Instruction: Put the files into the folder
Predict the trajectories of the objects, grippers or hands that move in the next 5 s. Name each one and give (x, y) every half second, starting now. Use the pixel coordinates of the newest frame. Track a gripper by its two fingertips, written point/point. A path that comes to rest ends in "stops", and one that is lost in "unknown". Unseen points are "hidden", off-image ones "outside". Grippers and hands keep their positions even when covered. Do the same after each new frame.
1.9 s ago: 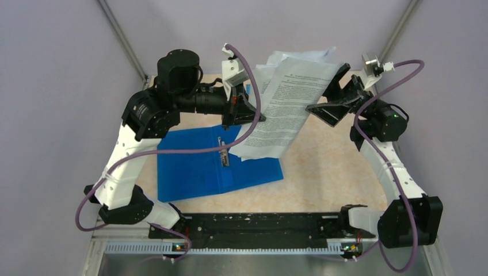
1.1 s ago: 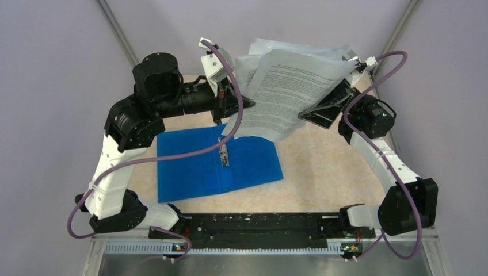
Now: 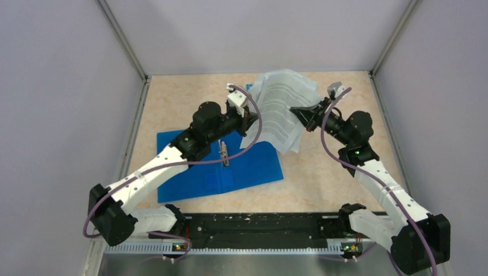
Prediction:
stack of printed papers: (281, 111) (296, 105) (306, 103) (305, 115) (306, 117) (306, 118) (306, 119) (303, 85) (292, 94) (290, 98) (289, 97)
robot's left gripper: (260, 115)/(260, 115) (282, 108)/(282, 108) (293, 104)/(293, 104) (290, 101)/(297, 109) (286, 104)/(294, 112) (288, 107)/(295, 114) (290, 110)/(295, 116) (288, 98)/(292, 103) (264, 91)/(268, 101) (259, 98)/(265, 113) (261, 106)/(262, 111)
robot's right gripper: (291, 107)/(291, 107) (307, 103)/(308, 102) (317, 103)/(318, 103) (312, 115)/(320, 114) (310, 120)/(320, 118) (310, 123)/(321, 121) (315, 122)/(316, 121) (312, 90)/(312, 89) (301, 97)/(301, 97) (300, 105)/(300, 104) (299, 101)/(299, 101)

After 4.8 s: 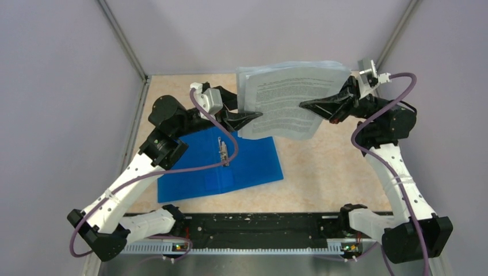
stack of printed papers: (290, 98) (287, 95) (294, 97) (299, 97) (298, 95) (297, 96) (296, 96) (301, 99) (303, 101) (303, 101) (306, 80)
robot's left gripper: (259, 101)/(262, 112) (259, 97)/(259, 97) (280, 95)/(280, 95) (282, 87)/(282, 87) (284, 91)/(284, 91) (283, 90)/(284, 92) (283, 92)/(285, 95) (291, 97)/(292, 99) (291, 103)/(292, 104) (291, 106)/(291, 106) (291, 84)/(291, 84)
robot's right gripper: (300, 102)/(300, 102) (297, 97)/(297, 96) (302, 89)/(303, 89) (309, 96)/(310, 96) (310, 98)/(313, 97) (309, 97)/(312, 95) (307, 95)/(311, 94) (310, 95)/(314, 94) (311, 101)/(315, 99) (310, 103)/(314, 101) (316, 85)/(323, 80)

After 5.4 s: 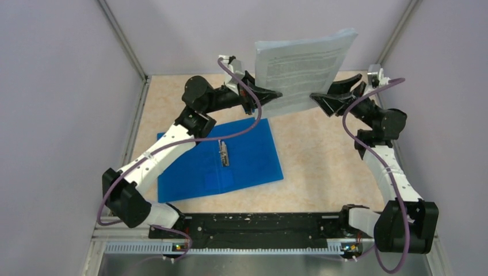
stack of printed papers: (299, 75) (291, 94) (289, 95) (265, 103) (251, 130) (247, 142) (249, 144) (251, 146) (252, 148) (253, 149) (260, 150)
blue folder: (217, 159) (217, 159) (217, 159) (217, 159) (217, 159) (217, 159) (217, 159) (217, 159) (219, 157) (221, 157) (230, 160)
robot's left gripper: (281, 92)/(281, 92) (275, 112)/(275, 112) (268, 109)/(268, 109) (256, 108)/(256, 108) (238, 142)/(238, 142) (226, 149)/(234, 147) (213, 144)/(220, 141) (218, 146)/(218, 146) (219, 146)/(219, 146) (223, 145)/(223, 145) (240, 151)/(240, 151)
robot's right gripper: (312, 93)/(317, 83) (303, 107)/(302, 98) (299, 103)/(298, 101) (274, 96)/(274, 96) (256, 131)/(256, 131) (254, 138)/(254, 138) (256, 139)/(257, 139) (258, 141)/(258, 141) (259, 143)/(259, 143) (259, 144)/(260, 144) (275, 138)/(276, 138)

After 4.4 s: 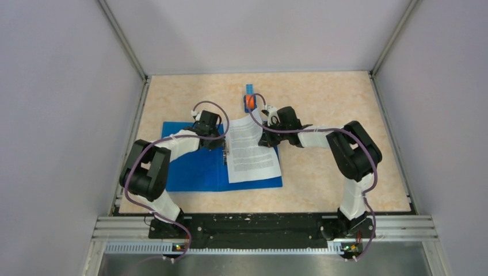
stack of printed papers: (252, 149) (259, 150) (267, 151) (271, 152) (272, 154) (273, 158) stops
blue folder: (220, 156) (229, 159) (237, 162) (242, 164) stops
robot's left gripper: (222, 145)/(222, 145) (237, 151)/(237, 151) (239, 150)/(239, 150) (238, 148)/(238, 148) stops
robot's right gripper: (259, 144)/(259, 144) (273, 139)/(274, 139) (277, 140)/(278, 140) (278, 147)/(278, 146) (278, 148)/(278, 148) (279, 151)/(280, 151) (279, 152)/(280, 152) (280, 152)/(280, 152) (280, 153)/(282, 153) (283, 148)/(297, 147) (289, 141)/(303, 141)

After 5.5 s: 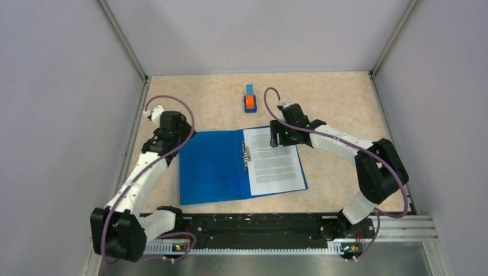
robot's left gripper: (180, 140)/(192, 130) (171, 162)/(181, 149) (182, 162)/(188, 153) (188, 159)/(191, 154) (194, 156)/(196, 154) (197, 157)/(197, 157) (196, 157)/(196, 157) (194, 158)/(194, 158) (193, 159)/(193, 159) (191, 156)/(191, 156) (193, 151)/(193, 151)
robot's right gripper: (271, 144)/(284, 142) (245, 150)/(256, 146) (246, 152)/(255, 148) (248, 151)/(254, 149) (249, 151)/(254, 149) (250, 151)/(255, 149) (252, 154)/(256, 152) (253, 159)/(255, 159) (252, 161)/(255, 160) (254, 161)/(258, 159) (239, 140)/(241, 139)

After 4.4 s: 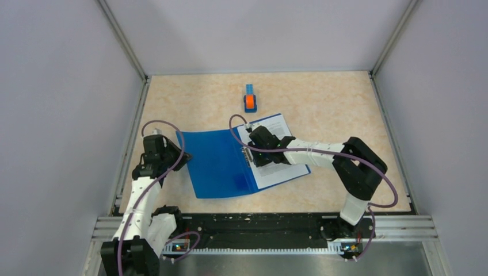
robot's right gripper: (254, 162)/(258, 160) (241, 141)/(245, 139) (242, 150)/(244, 149) (241, 150)/(243, 148) (241, 151)/(243, 150) (241, 152)/(242, 151) (244, 155)/(245, 155) (244, 158)/(245, 158) (245, 162)/(245, 162) stops

